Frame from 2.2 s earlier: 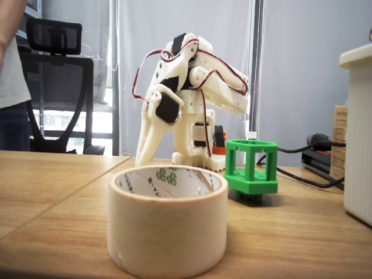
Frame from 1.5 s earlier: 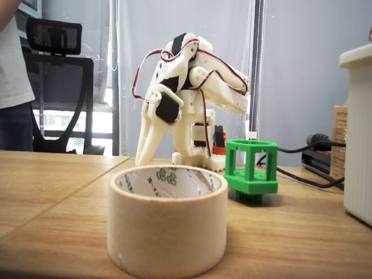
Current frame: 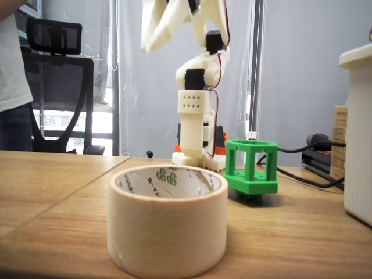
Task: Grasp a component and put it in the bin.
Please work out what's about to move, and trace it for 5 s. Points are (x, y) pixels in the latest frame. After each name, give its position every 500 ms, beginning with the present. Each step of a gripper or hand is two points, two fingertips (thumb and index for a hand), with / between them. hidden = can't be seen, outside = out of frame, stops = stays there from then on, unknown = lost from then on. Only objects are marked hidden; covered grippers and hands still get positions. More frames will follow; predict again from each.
green hexagonal plastic component: (251, 171) (251, 171) (251, 171) (251, 171) (251, 171) (251, 171) (251, 171) (251, 171) (240, 164) (217, 142) (193, 123)
white robot gripper: (143, 52)/(146, 52) (178, 70)/(208, 71) (219, 101)/(249, 99) (220, 128)/(251, 133) (216, 130)/(244, 135) (212, 133)/(238, 138) (211, 148)/(238, 153) (210, 164)/(237, 167) (214, 157)/(225, 158) (220, 117)/(229, 119) (194, 92)/(202, 93)

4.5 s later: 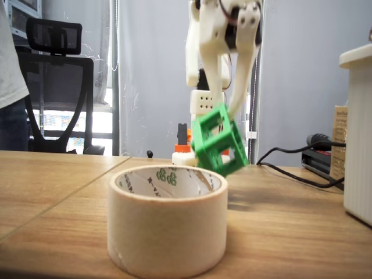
green hexagonal plastic component: (217, 142) (193, 123) (168, 103) (158, 113) (165, 148) (169, 165) (169, 169) stops
white robot gripper: (220, 117)/(229, 119) (194, 92)/(202, 93) (167, 67)/(175, 68) (156, 75)/(163, 75) (155, 101)/(167, 98) (146, 83)/(159, 80) (132, 37)/(140, 37) (119, 12)/(123, 13) (114, 70)/(117, 71) (124, 131)/(127, 133) (131, 159)/(135, 160)

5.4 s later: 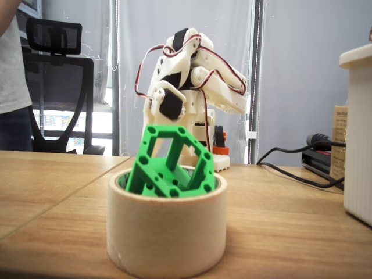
human hand: outside outside outside outside (3, 100)/(7, 106) (12, 130)/(17, 143) (0, 127)/(2, 141) stops

